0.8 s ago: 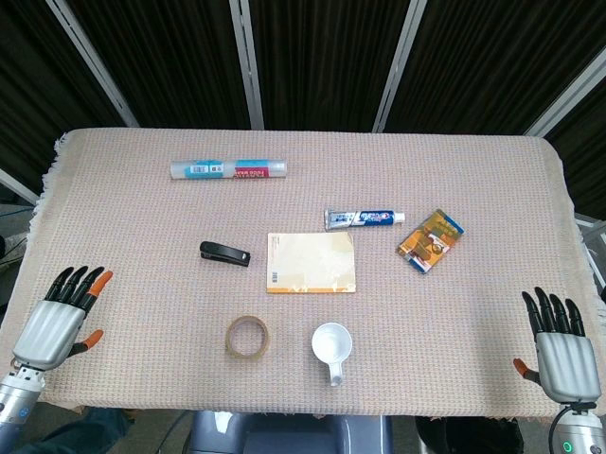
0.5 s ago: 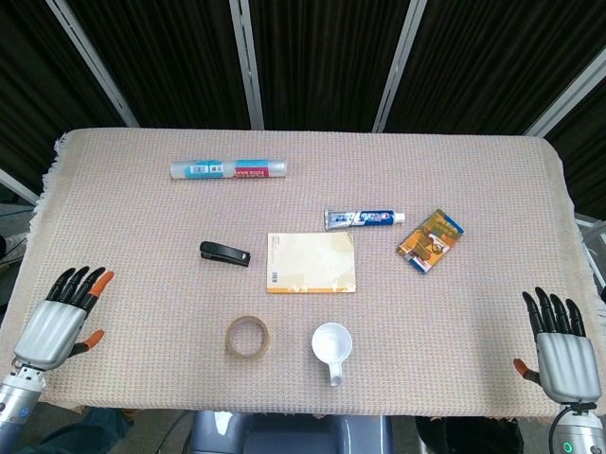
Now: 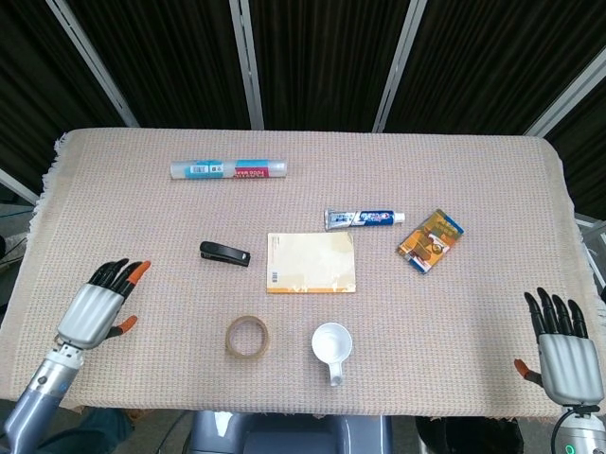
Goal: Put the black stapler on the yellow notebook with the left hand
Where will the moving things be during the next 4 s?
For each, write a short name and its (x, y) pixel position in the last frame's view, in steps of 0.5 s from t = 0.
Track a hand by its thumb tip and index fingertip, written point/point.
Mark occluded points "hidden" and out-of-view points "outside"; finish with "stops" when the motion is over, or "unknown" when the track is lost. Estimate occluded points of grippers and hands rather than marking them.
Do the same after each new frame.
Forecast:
black stapler: (224, 253) (224, 253) (224, 253) (224, 253) (228, 255) (261, 254) (307, 259) (311, 267) (311, 267)
left robot hand: (135, 318)/(149, 262) (183, 282)/(194, 234) (215, 269)/(228, 226) (232, 265)/(238, 241) (240, 264)/(241, 245) (272, 262)/(276, 242) (318, 268)/(323, 248) (322, 282)/(344, 229) (282, 278)/(308, 223)
right robot hand: (516, 360)/(526, 293) (519, 359)/(530, 291) (525, 353)/(539, 284) (528, 353)/(542, 284) (526, 353)/(540, 285) (522, 356)/(534, 287) (525, 358)/(540, 288) stops

